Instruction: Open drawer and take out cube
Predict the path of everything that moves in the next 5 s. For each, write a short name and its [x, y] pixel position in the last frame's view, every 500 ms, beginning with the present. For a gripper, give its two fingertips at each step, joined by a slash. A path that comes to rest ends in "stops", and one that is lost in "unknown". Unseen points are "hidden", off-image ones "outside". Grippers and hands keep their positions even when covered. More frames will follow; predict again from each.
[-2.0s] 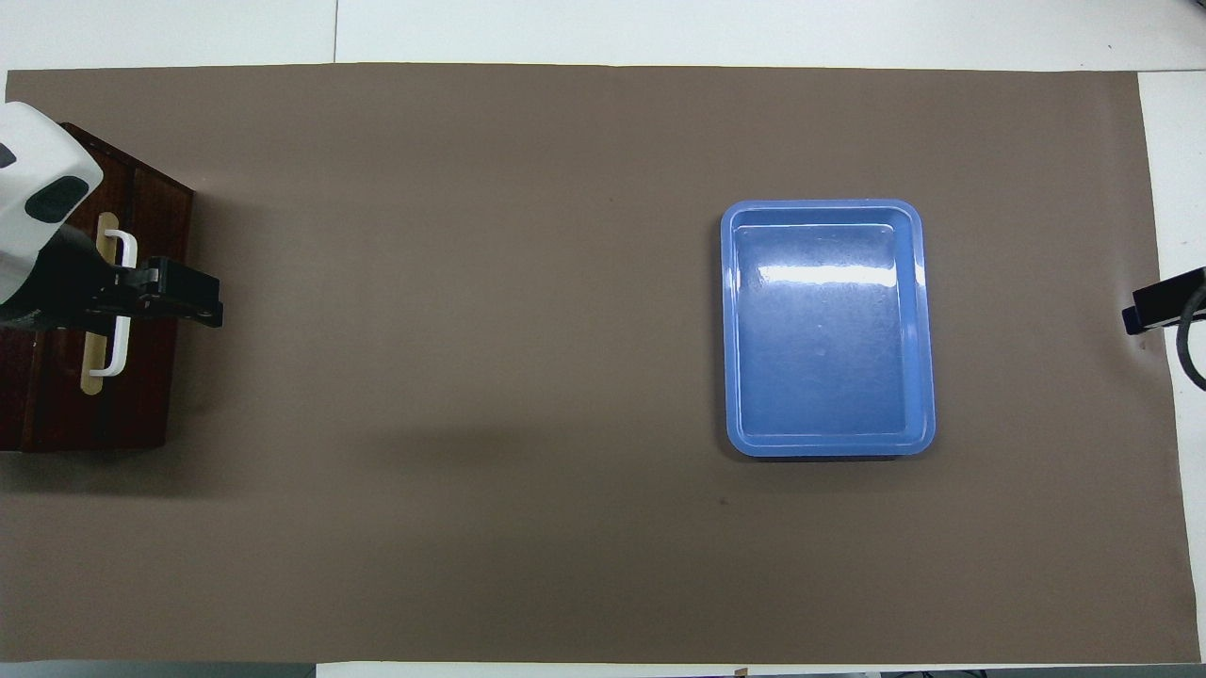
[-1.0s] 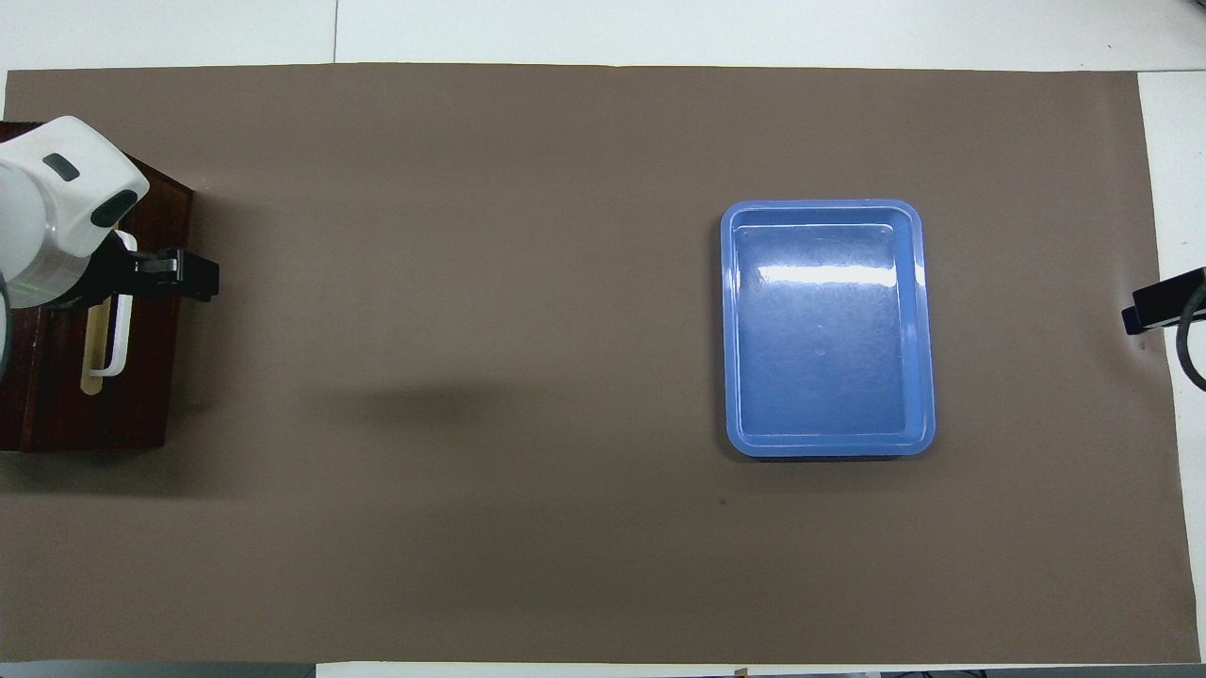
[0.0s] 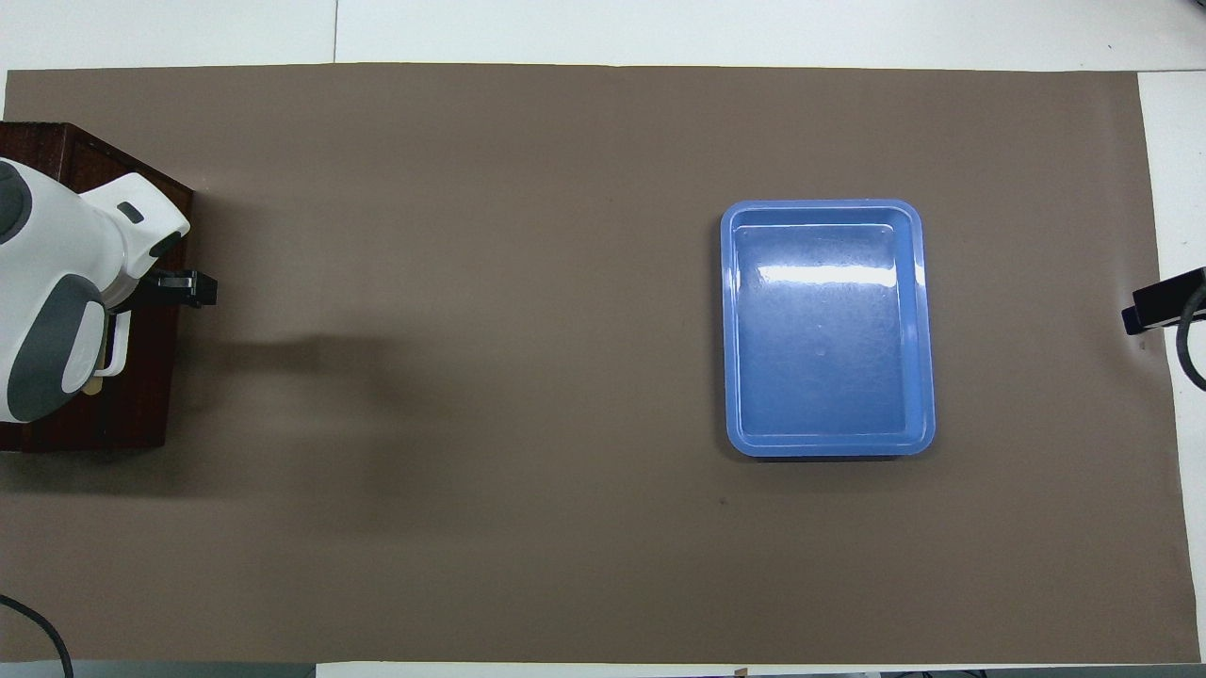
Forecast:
wooden drawer with white handle: [60, 292] [61, 292] [70, 292] [105, 292] [132, 292] stops
robot's left gripper: [191, 299]/[103, 297] [203, 300]/[118, 297] [221, 300]/[137, 294] [284, 305]/[204, 290] [314, 309]/[236, 291] [299, 282]/[209, 264] [219, 227]/[125, 251] [134, 202]/[90, 282] [125, 237]/[100, 317] [132, 236]/[121, 315] [137, 246]/[126, 324]

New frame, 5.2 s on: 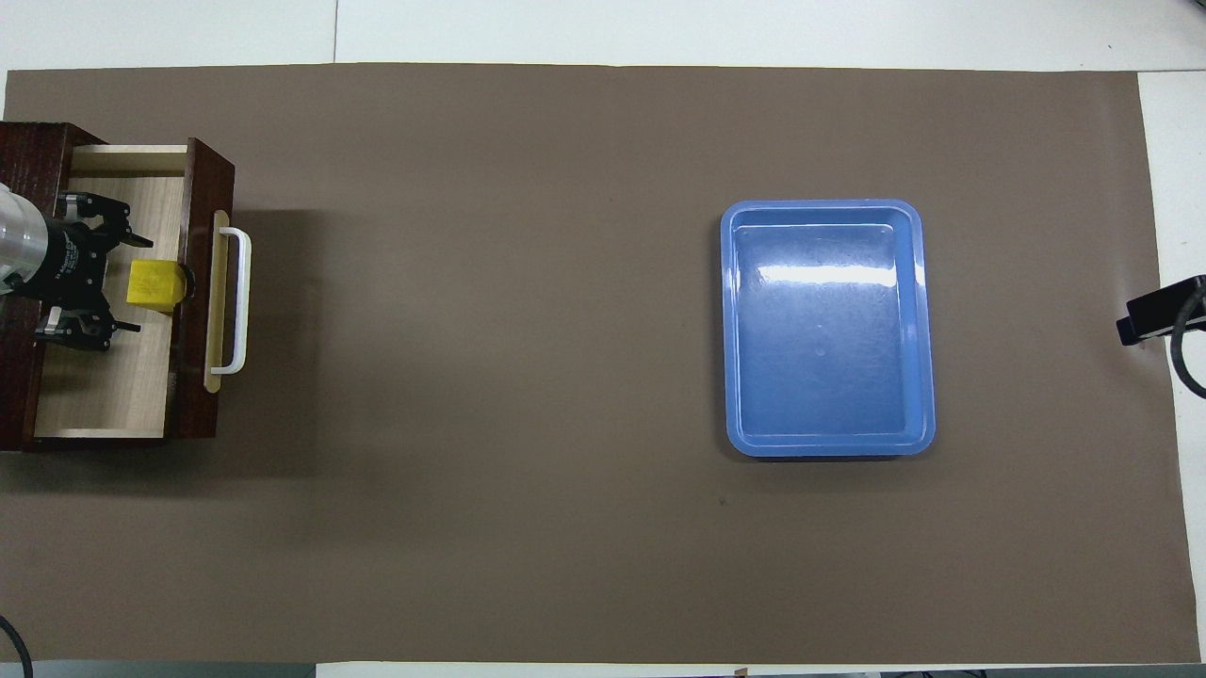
yellow cube: [154, 284] [154, 284] [155, 287] [152, 288] [179, 274] [284, 277] [421, 301] [447, 298] stops
robot's left gripper: [140, 249]/[130, 326] [137, 258]/[128, 331] [138, 261]/[130, 328] [138, 271]/[134, 315] [98, 243]/[88, 294] [279, 249]/[273, 302] [403, 281]/[404, 331] [416, 272]/[419, 323] stops
robot's right gripper: outside/[1129, 331] outside/[1129, 331] outside/[1129, 331] outside/[1112, 317] [1113, 352]/[1031, 301] [875, 332]/[829, 252] [673, 351]/[648, 271] [573, 356]/[561, 282] [512, 334]/[507, 254] [467, 353]/[461, 271] [459, 347]/[453, 264]

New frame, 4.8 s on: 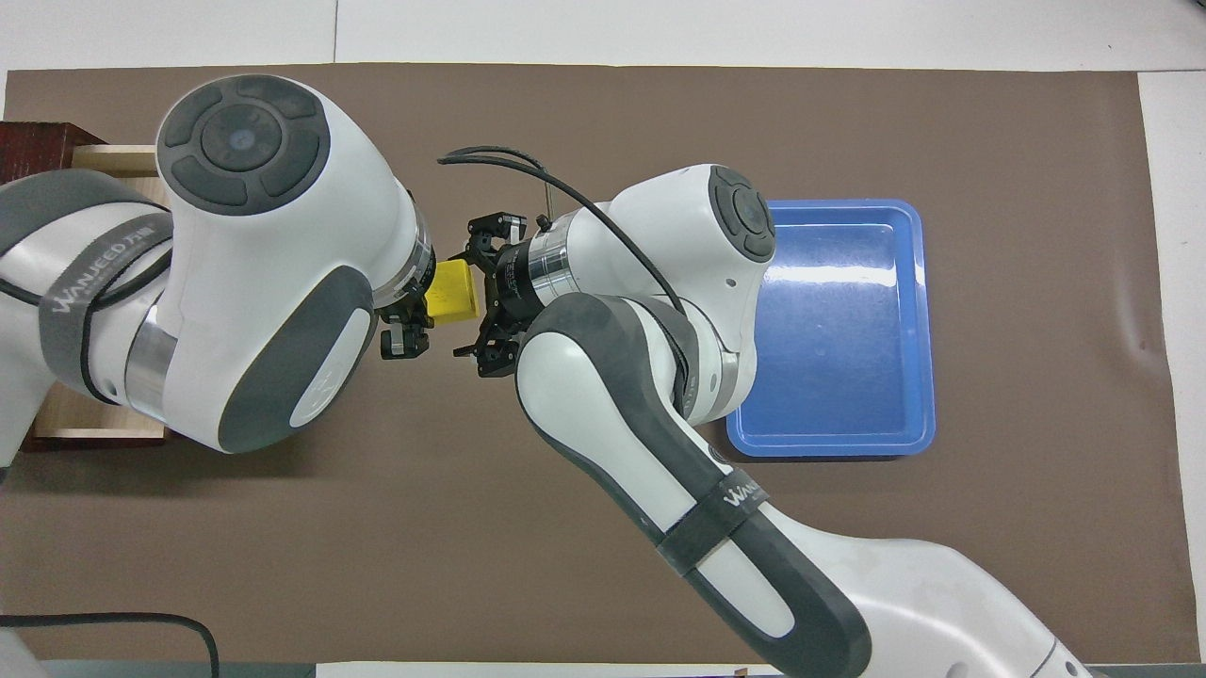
wooden drawer with white handle: [132, 292] [132, 292] [132, 292] [132, 292] [132, 292] [132, 292] [129, 293] [102, 295] [78, 293] [63, 292] [60, 292]
yellow cube: [449, 292] [450, 293] [450, 294] [452, 292] [467, 282] [585, 238] [793, 199] [803, 247] [790, 264] [774, 275] [769, 277]
robot's left gripper: [418, 268]/[421, 319] [418, 269]/[421, 320] [420, 271]/[422, 322] [422, 268]/[423, 319] [405, 249]/[398, 336] [316, 266]/[301, 344] [225, 256]/[203, 332] [163, 250]/[138, 325] [90, 246]/[61, 322] [90, 249]/[36, 322] [119, 280]/[20, 318]
robot's right gripper: [460, 348]/[454, 265] [454, 339]/[449, 262] [453, 323]/[449, 274] [455, 321]/[451, 271] [462, 316]/[458, 266] [621, 256]/[620, 208] [791, 229]/[788, 184] [798, 274]/[792, 235] [772, 298]/[766, 261] [769, 298]/[764, 261] [770, 307]/[762, 251]

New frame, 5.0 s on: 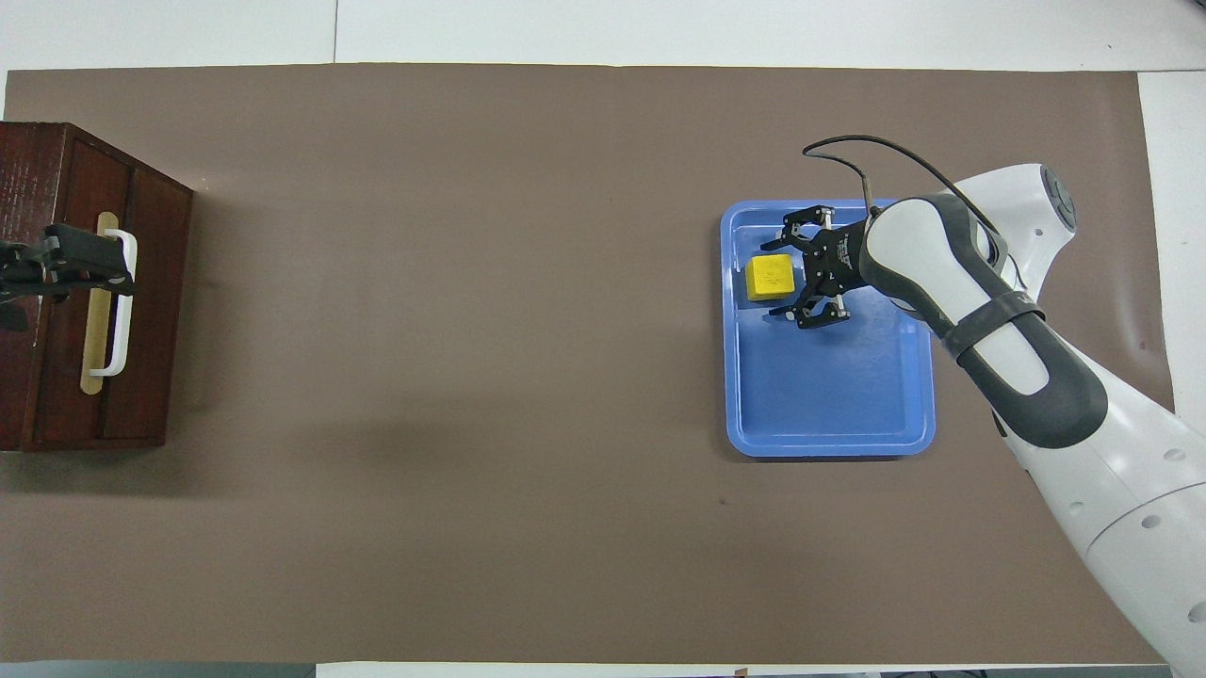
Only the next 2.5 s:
robot's left gripper: [122, 286]/[22, 319] [160, 298]/[62, 320] [191, 283]/[94, 296] [199, 295]/[101, 300] stops
robot's right gripper: [770, 308]/[762, 249] [792, 274]/[784, 204] [897, 265]/[863, 190] [1116, 291]/[1030, 262] outside/[1124, 327] outside/[1110, 326]

